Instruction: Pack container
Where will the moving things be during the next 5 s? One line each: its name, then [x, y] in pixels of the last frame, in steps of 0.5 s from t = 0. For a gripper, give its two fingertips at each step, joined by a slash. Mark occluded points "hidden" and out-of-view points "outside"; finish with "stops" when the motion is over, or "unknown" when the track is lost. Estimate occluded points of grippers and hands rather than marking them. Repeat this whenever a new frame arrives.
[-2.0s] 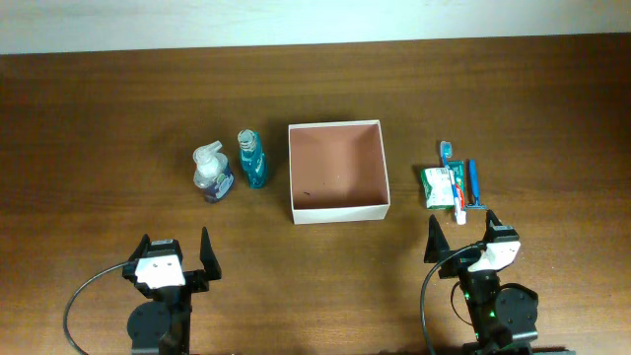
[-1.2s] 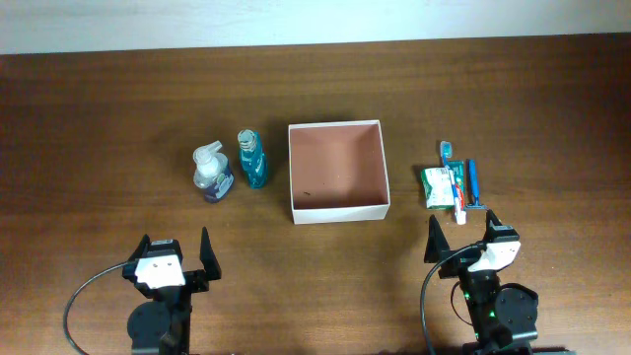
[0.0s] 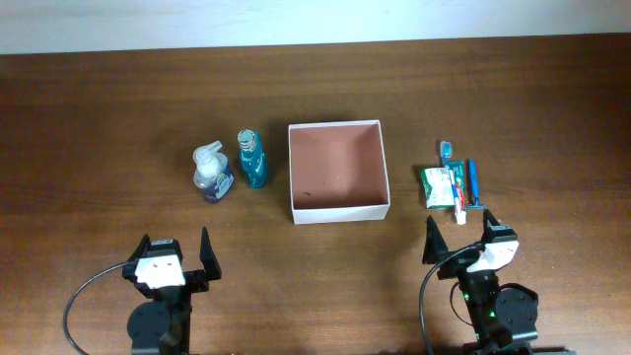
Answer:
blue and white toothbrush: [452, 178] [452, 178] [452, 178] [452, 178] [452, 178] [452, 178] [452, 178] [459, 178] [467, 177] [472, 175] [472, 175]
robot's right gripper: [430, 218]/[478, 213] [423, 226]/[469, 219] [444, 216]/[497, 214] [446, 195]/[500, 197] [435, 195]/[469, 193] [420, 187]/[452, 184] [414, 183]/[446, 179] [412, 185]/[442, 181] [427, 189]/[457, 189] [427, 191]/[456, 190] [415, 175]/[451, 171]

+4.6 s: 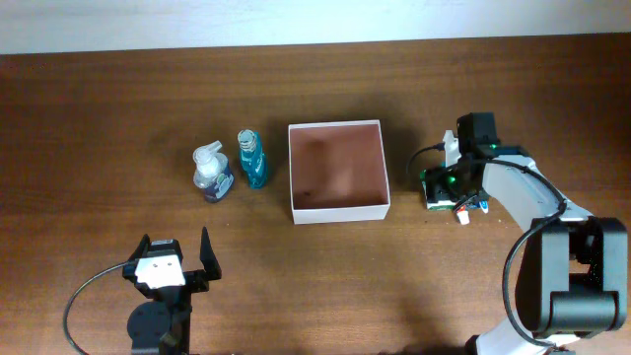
green and white soap packet: [439, 188] [439, 188] [438, 189] [436, 189] [433, 190] [432, 188] [432, 181] [405, 147] [371, 146] [354, 155] [350, 162]
robot's right gripper: [428, 192]/[458, 191] [412, 175]/[449, 171] [411, 186]/[447, 182] [409, 192]/[444, 189] [412, 192]/[439, 192] [418, 190]/[435, 190] [421, 183]/[435, 183] [390, 143]/[406, 142] [351, 141]/[367, 140] [344, 154]/[359, 153] [338, 161]/[352, 159]

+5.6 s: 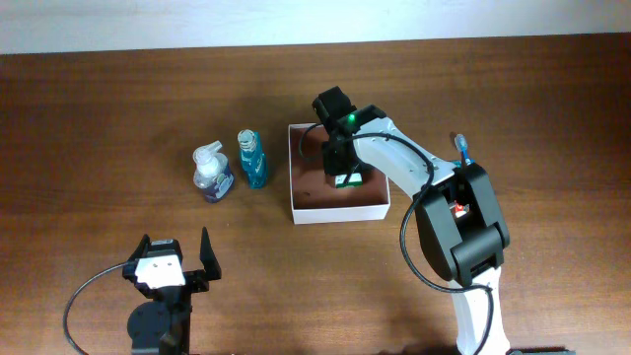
green and white soap packet: [347, 169] [346, 170] [337, 172] [330, 188] [327, 195] [327, 195] [327, 195] [327, 196] [327, 196] [324, 195] [320, 188]
robot's right gripper: [337, 167]/[351, 166] [332, 168]/[357, 165] [342, 154]/[372, 152] [417, 133]/[450, 136] [366, 137]/[398, 130] [324, 165]/[352, 151] [318, 184]/[344, 165] [311, 187]/[340, 165] [313, 185]/[334, 170] [316, 181]/[328, 172] [331, 174]/[341, 169]

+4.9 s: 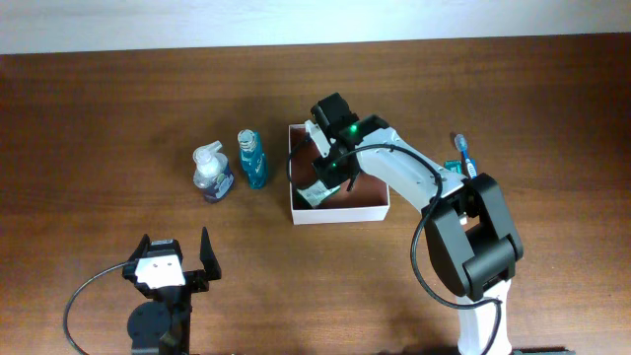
green and white soap packet: [318, 192] [323, 186] [326, 183] stops
robot's right gripper: [326, 176]/[335, 171] [346, 166]/[357, 162] [338, 162]/[361, 155] [338, 145]/[364, 137] [335, 152]/[361, 143] [332, 152]/[362, 141] [349, 154]/[380, 144] [330, 147]/[365, 133] [324, 166]/[358, 152] [323, 150]/[334, 146] [313, 154]/[314, 154]

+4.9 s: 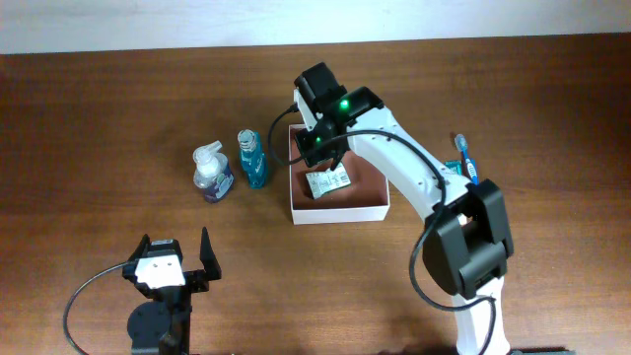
green and white soap packet: [328, 180] [328, 180] [332, 189] [334, 195] stops
red and teal toothpaste tube: [456, 191] [456, 191] [456, 191] [456, 191] hidden [456, 191] [456, 191] [456, 191] [456, 190] [454, 182] [452, 175]
robot's right gripper: [312, 152]/[313, 152] [318, 165]/[318, 165] [326, 179]/[327, 179] [335, 183]/[335, 183] [350, 156]/[367, 151] [438, 154]/[473, 155] [443, 191]/[471, 193] [439, 197]/[465, 197] [438, 206]/[461, 206] [448, 203]/[450, 203] [449, 185]/[449, 185]

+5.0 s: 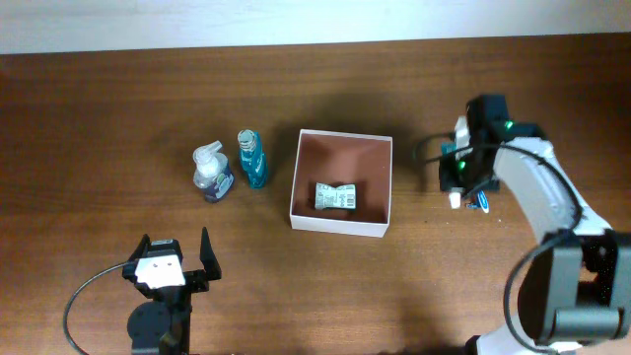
red and teal toothpaste tube: [452, 175] [392, 164] [359, 169] [359, 181] [360, 191] stops
robot's right gripper: [449, 185]/[449, 185] [389, 152]/[389, 152] [354, 187]/[354, 187] [360, 191]/[363, 191] [365, 186]/[374, 186] [377, 178]/[377, 178] [405, 168]/[405, 168] [393, 156]/[393, 156] [392, 144]/[392, 144] [381, 137]/[381, 137] [382, 136]/[382, 136]

